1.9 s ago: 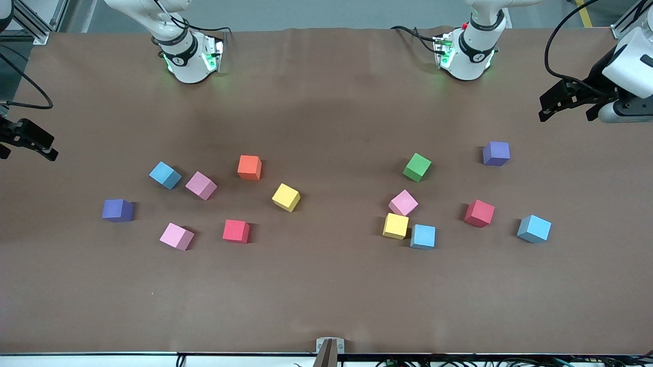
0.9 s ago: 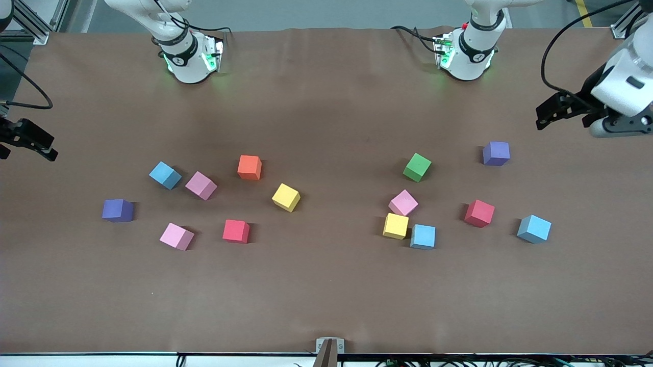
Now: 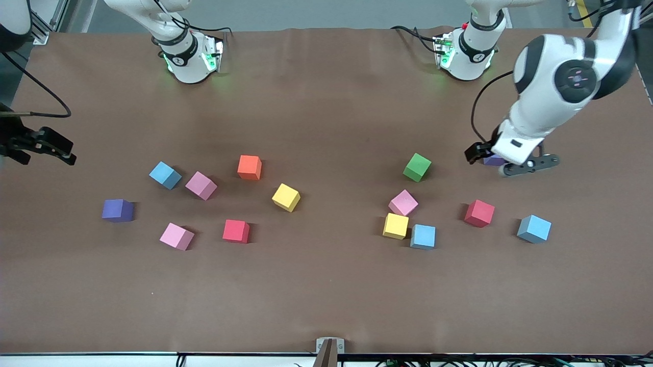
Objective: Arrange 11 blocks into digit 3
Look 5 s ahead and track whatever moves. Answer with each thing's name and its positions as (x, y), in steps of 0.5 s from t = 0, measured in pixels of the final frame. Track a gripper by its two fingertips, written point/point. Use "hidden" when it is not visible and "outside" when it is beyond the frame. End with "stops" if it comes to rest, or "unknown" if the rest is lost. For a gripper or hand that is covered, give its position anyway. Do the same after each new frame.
green block: (417, 167) (417, 167) (417, 167) (417, 167) (411, 165) (380, 156) (353, 143) (338, 134) stops
yellow block: (286, 198) (286, 198) (286, 198) (286, 198) (286, 198) (286, 198) (286, 198) (286, 198) (283, 202) (267, 212) (258, 214)
robot's left gripper: (470, 162)/(501, 155) (435, 165)/(457, 152) (416, 173)/(431, 154) (414, 173)/(427, 154) (410, 173)/(420, 159) (384, 164)/(395, 154) (343, 139)/(358, 135) (327, 128)/(343, 128) (325, 130)/(341, 130) stops
robot's right gripper: (32, 162)/(74, 162) (69, 182)/(107, 181) (159, 200)/(191, 204) (232, 197)/(259, 207) (264, 195)/(287, 209) (271, 193)/(293, 207) (275, 190)/(296, 204) (277, 189)/(299, 202) (281, 192)/(295, 201) (259, 206)/(272, 215) (252, 204)/(265, 216)

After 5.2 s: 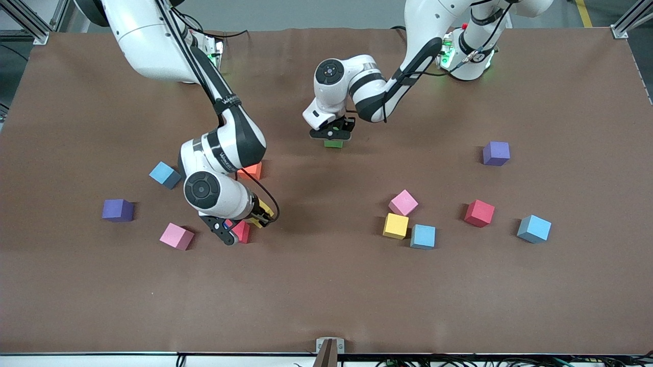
yellow block: (260, 213) (253, 208) (258, 201) (279, 181) (283, 174) (289, 160) (297, 150) (305, 143) (307, 141) stops
pink block: (403, 203) (403, 203) (403, 203) (403, 203) hidden (403, 203) (403, 203) (403, 203) (401, 201) (385, 186) (372, 157)
robot's left gripper: (325, 132)/(341, 133) (323, 133)/(348, 134) (334, 149)/(364, 144) (391, 195)/(419, 182) (392, 201)/(415, 185) (390, 205)/(412, 188) (391, 207)/(412, 190) (395, 213)/(414, 197) (399, 212)/(410, 201) (385, 194)/(392, 181) (373, 163)/(375, 149)
robot's right gripper: (254, 204)/(266, 216) (248, 197)/(260, 211) (251, 188)/(260, 204) (278, 166)/(284, 183) (285, 162)/(287, 179) (295, 151)/(295, 167) (302, 142)/(302, 158) (308, 136)/(308, 151) (309, 134)/(309, 148) stops

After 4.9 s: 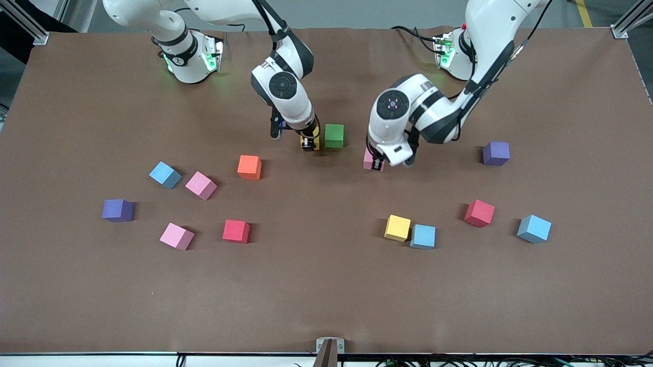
pink block: (374, 159) (363, 148) (361, 141) (358, 138) stops
robot's left gripper: (376, 166)/(379, 152) (366, 153)/(366, 140) (364, 147)/(363, 134) (361, 144)/(361, 131) (359, 143)/(359, 130) (358, 141)/(358, 128) (357, 142)/(357, 129) (356, 142)/(357, 129) (355, 141)/(355, 128) (354, 146)/(356, 123) (356, 145)/(358, 121)
robot's right gripper: (313, 132)/(312, 146) (315, 131)/(315, 145) (318, 131)/(317, 145) (320, 131)/(319, 146) (321, 123)/(321, 146) (322, 126)/(321, 149) (302, 126)/(300, 153) (236, 160)/(238, 189) (193, 193)/(207, 216) (210, 194)/(228, 215) (199, 210)/(226, 223)

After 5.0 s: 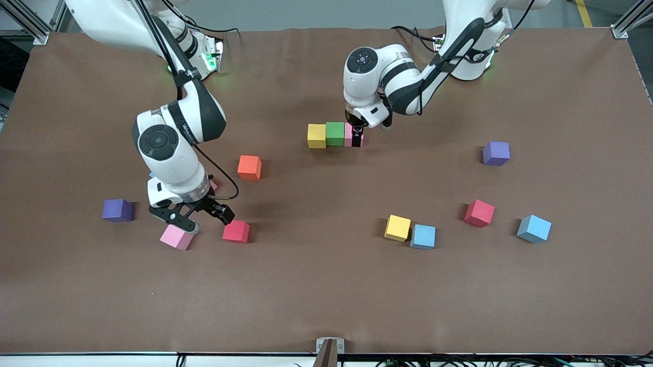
red block: (236, 231) (236, 231) (236, 231) (236, 231) (237, 231) (252, 227) (283, 200) (308, 173) (311, 165) (313, 160) (316, 157)
robot's left gripper: (356, 144)/(358, 121) (368, 157)/(368, 131) (400, 186)/(409, 157) (453, 213)/(472, 185) (491, 206)/(522, 184) (553, 162)/(595, 151) (575, 128)/(621, 126) (569, 112)/(615, 111) (571, 104)/(618, 103) stops
robot's right gripper: (199, 210)/(226, 222) (205, 227)/(234, 232) (216, 230)/(244, 231) (218, 230)/(245, 231) (223, 230)/(244, 230) (241, 227)/(256, 227) (274, 199)/(290, 199) (301, 170)/(316, 171) (303, 164)/(318, 165) (305, 162)/(319, 162) (309, 155)/(323, 155)

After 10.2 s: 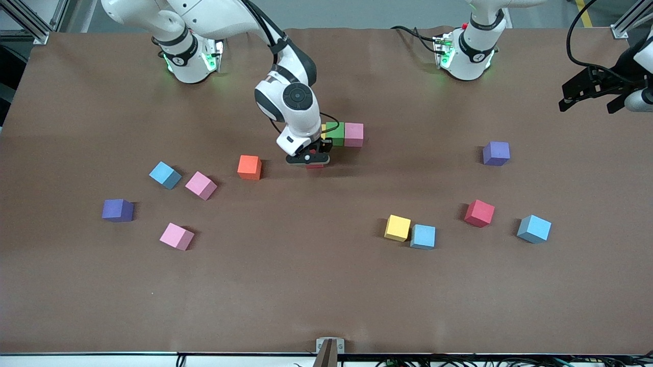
robot's right gripper: (305, 155)/(320, 155) (306, 155)/(320, 154) (306, 155)/(321, 154) (303, 155)/(326, 153) (293, 156)/(321, 158) (236, 181)/(265, 184) (233, 175)/(261, 172) (239, 174)/(266, 170) (232, 176)/(259, 171) stops

